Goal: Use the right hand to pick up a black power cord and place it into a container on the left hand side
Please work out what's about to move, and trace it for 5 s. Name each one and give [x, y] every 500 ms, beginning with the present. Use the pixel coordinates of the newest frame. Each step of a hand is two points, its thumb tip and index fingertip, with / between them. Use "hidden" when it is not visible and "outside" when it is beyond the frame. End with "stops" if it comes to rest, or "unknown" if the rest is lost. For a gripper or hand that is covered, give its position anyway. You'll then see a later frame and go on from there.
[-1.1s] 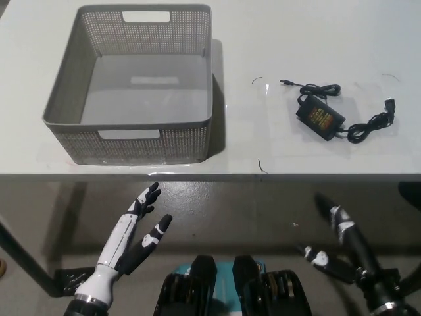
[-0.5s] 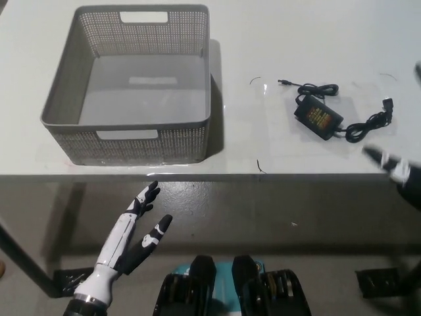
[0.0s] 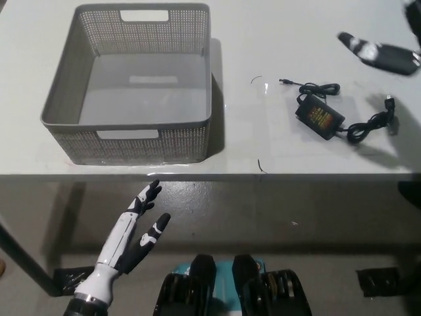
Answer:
black power adapter with cord: [334, 114] [334, 114] [334, 114] [334, 114] [334, 114] [334, 113] [335, 106] [337, 95] [332, 71] [311, 12] [284, 5]
left robot hand: [168, 215]/[157, 181] [165, 227]/[156, 192] [165, 239]/[155, 202] [166, 244]/[155, 207] [171, 245]/[156, 206] [175, 241]/[159, 202] [178, 238]/[162, 198] [179, 234]/[164, 194] [180, 231]/[165, 190] [181, 231]/[165, 191] [180, 234]/[165, 194]
right robot hand: [340, 36]/[391, 0] [320, 56]/[344, 13] [320, 92]/[338, 40] [321, 121]/[336, 73] [318, 135]/[334, 94] [312, 132]/[328, 97] [315, 120]/[327, 86] [323, 104]/[329, 74] [325, 74]/[330, 50] [317, 9]/[320, 0] [297, 0]/[296, 0]

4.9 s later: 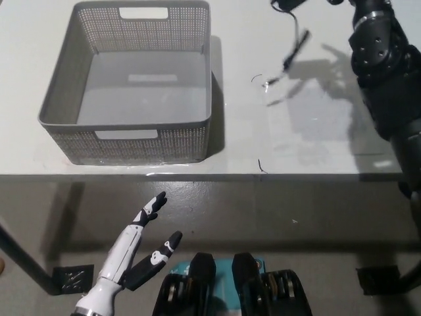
black power adapter with cord: [298, 6] [228, 3] [158, 2] [149, 12] [175, 22] [197, 29] [181, 16] [159, 92] stops
left robot hand: [180, 233]/[164, 193] [182, 240]/[167, 199] [193, 248]/[180, 207] [204, 247]/[192, 203] [210, 242]/[197, 197] [216, 245]/[204, 199] [225, 252]/[214, 207] [242, 268]/[234, 221] [253, 279]/[246, 229] [255, 282]/[247, 237] [236, 282]/[229, 235]
right robot hand: [312, 0]/[311, 0] [236, 0]/[235, 0] [164, 0]/[174, 0] [124, 4]/[147, 0] [148, 32]/[170, 0] [175, 47]/[197, 6] [159, 42]/[176, 2] [78, 2]/[109, 0] [119, 8]/[145, 0] outside outside

